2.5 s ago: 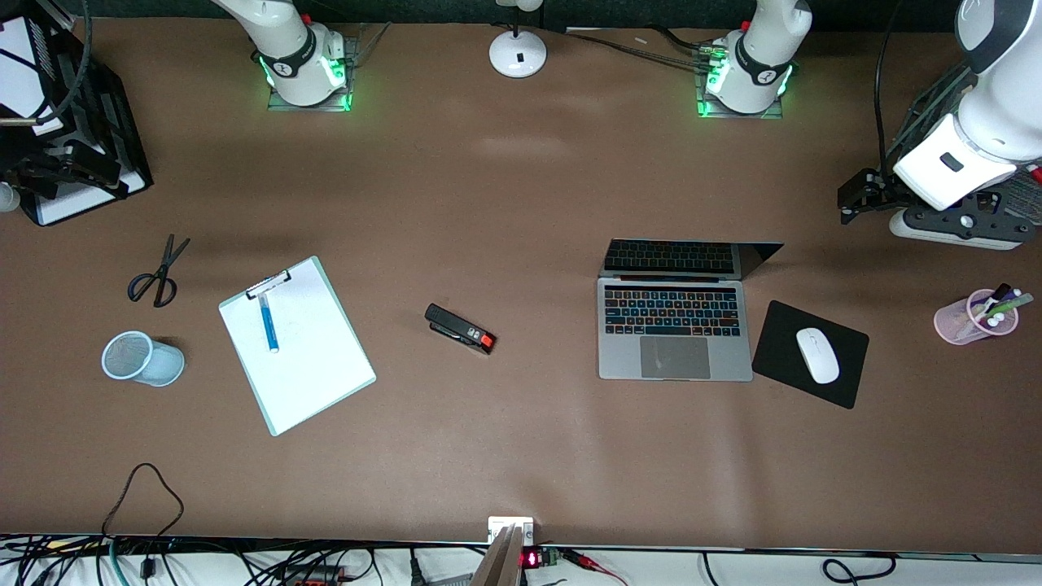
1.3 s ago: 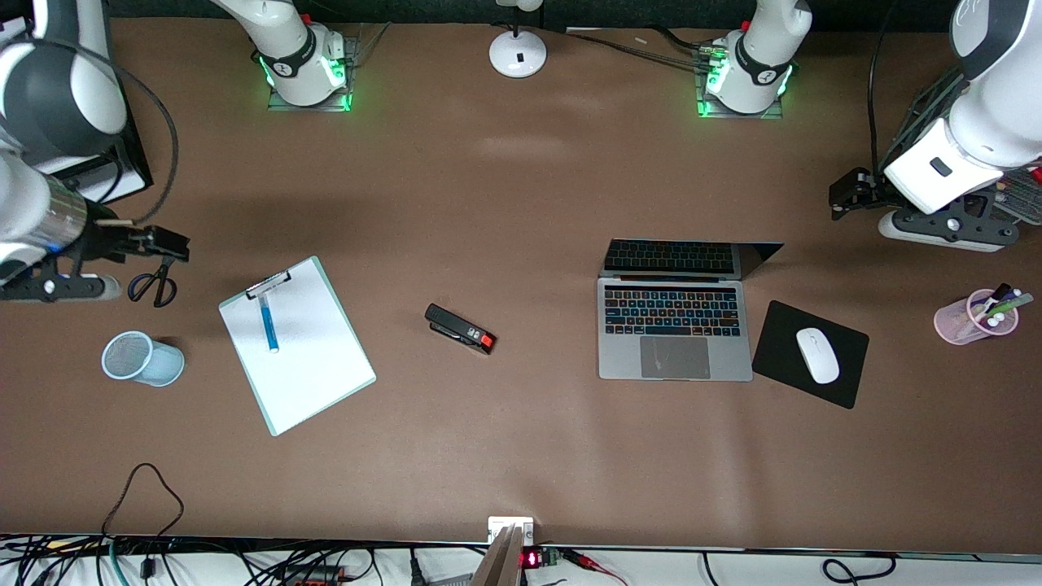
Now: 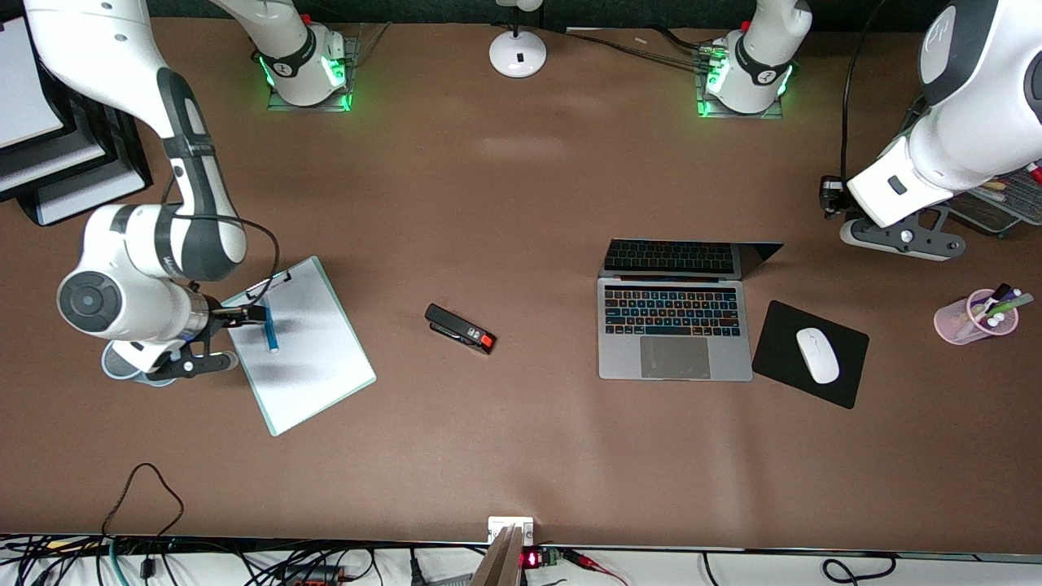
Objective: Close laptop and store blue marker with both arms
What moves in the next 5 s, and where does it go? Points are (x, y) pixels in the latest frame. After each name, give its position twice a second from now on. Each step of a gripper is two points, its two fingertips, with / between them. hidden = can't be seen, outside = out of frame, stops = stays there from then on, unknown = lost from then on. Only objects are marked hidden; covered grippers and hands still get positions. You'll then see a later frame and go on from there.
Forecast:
robot's left gripper: (825, 212)/(846, 216) (815, 196)/(815, 196) (780, 184)/(781, 184) (744, 179)/(744, 179) (720, 204)/(720, 204) (699, 222)/(699, 222) (693, 238)/(693, 238) (700, 257)/(700, 257) (692, 276)/(692, 276) (687, 300)/(687, 300) (684, 324)/(684, 324)
robot's right gripper: (209, 327)/(257, 320) (231, 338)/(273, 327) (241, 343)/(279, 331) (249, 346)/(278, 336) (252, 347)/(278, 337) (255, 346)/(276, 339) (257, 346)/(279, 339) (261, 347)/(282, 340) (261, 351)/(281, 344) stops

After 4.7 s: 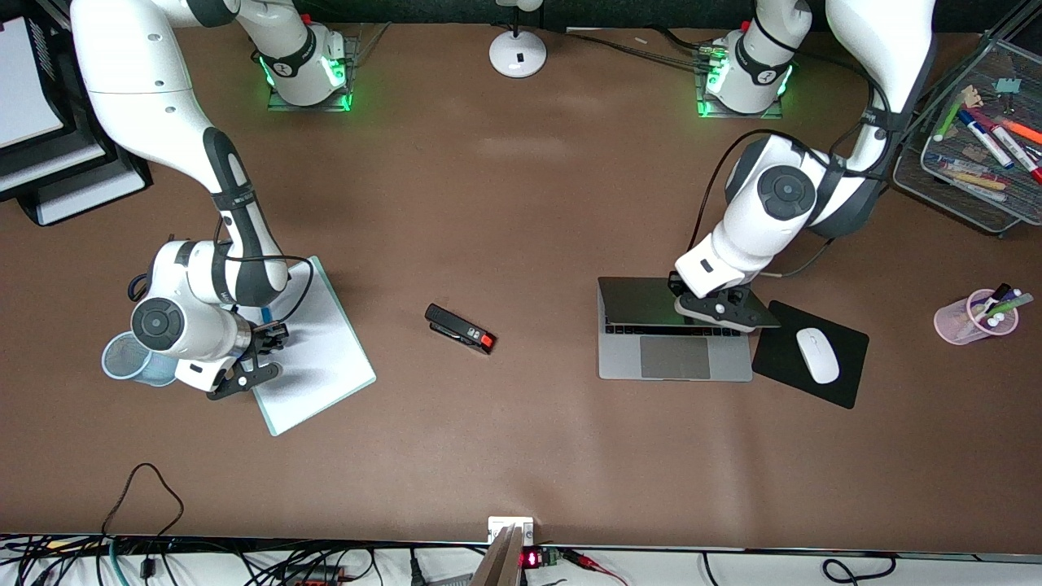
blue marker: (269, 324) (267, 323) (257, 325) (222, 332) (179, 328) (157, 323) (135, 317) (123, 320) (115, 325) (110, 330) (114, 336)
robot's left gripper: (687, 308)/(688, 308) (683, 330)/(683, 331) (679, 342)/(680, 343) (676, 349)/(677, 349) (672, 356)/(672, 356) (672, 358)/(672, 358) (673, 360)/(673, 360) (686, 356)/(687, 356) (719, 307)/(722, 308) (726, 252)/(757, 259) (725, 224)/(785, 236)
robot's right gripper: (264, 351)/(278, 345) (267, 350)/(275, 347) (264, 354)/(272, 351) (228, 366)/(237, 362) (184, 362)/(193, 356) (166, 351)/(173, 342) (146, 336)/(151, 327) (137, 314)/(141, 304) (129, 322)/(133, 312) (108, 328)/(112, 318) (118, 333)/(123, 324)

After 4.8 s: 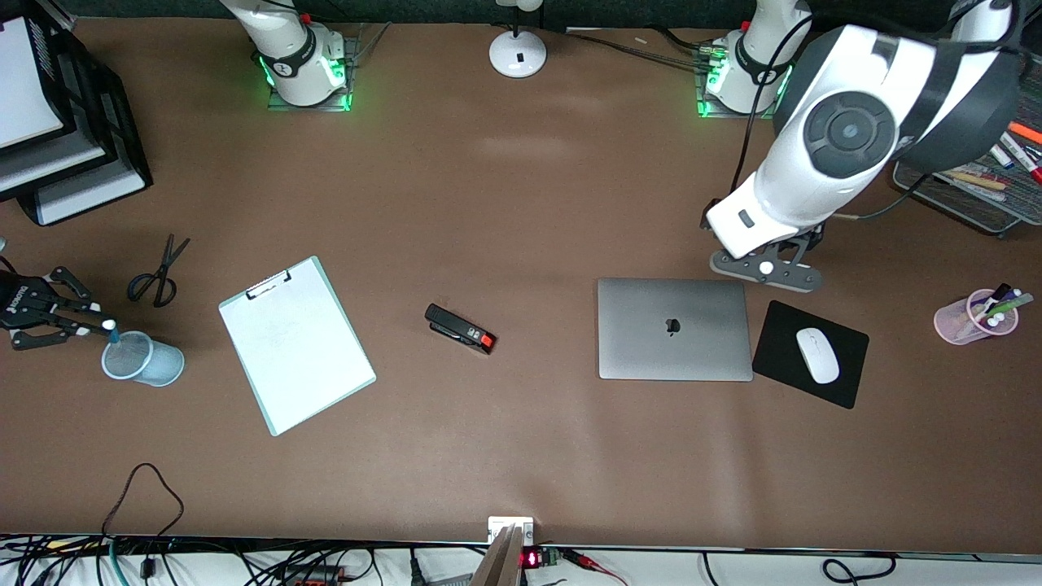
blue marker: (112, 334) (116, 341) (121, 350) (125, 351) (134, 355) (137, 358) (144, 359) stops
robot's left gripper: (719, 232)/(776, 244) (735, 209)/(798, 222) (758, 194)/(823, 207) (829, 196)/(893, 210) (842, 202)/(906, 214) (835, 203)/(898, 212) stops
robot's right gripper: (114, 332)/(119, 322) (117, 341)/(122, 331) (124, 349)/(128, 340) (126, 348)/(130, 340) (137, 352)/(141, 344) (137, 357)/(141, 348) (138, 359)/(143, 348) (93, 370)/(116, 325) (67, 364)/(91, 309) (100, 360)/(125, 302) (116, 340)/(156, 289)

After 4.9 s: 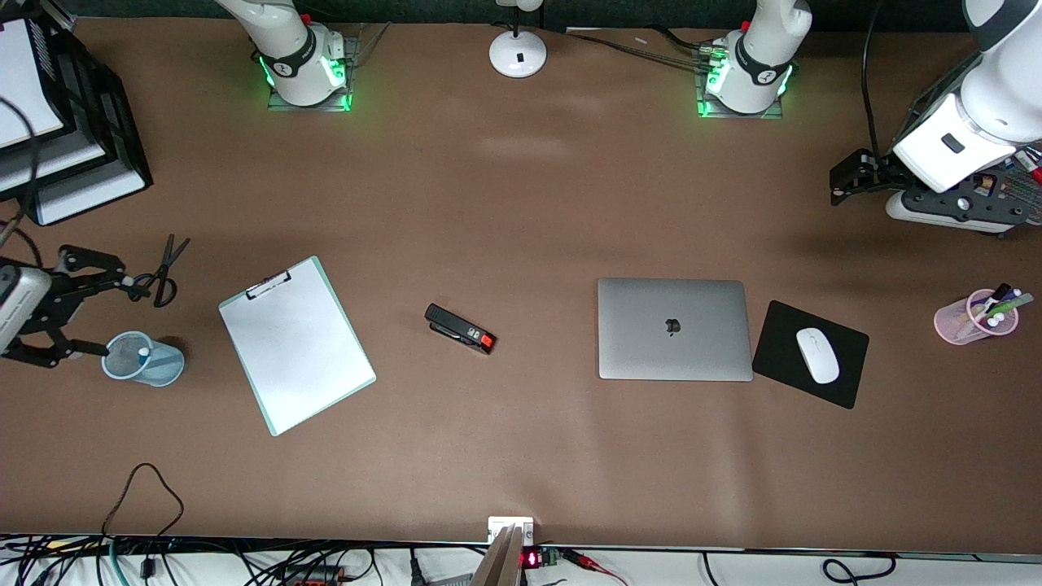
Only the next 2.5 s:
robot's right gripper: (109, 349)/(146, 295) (137, 301)/(183, 270) (136, 263)/(194, 253) (44, 230)/(111, 228) (47, 222)/(115, 223) (38, 205)/(106, 207)

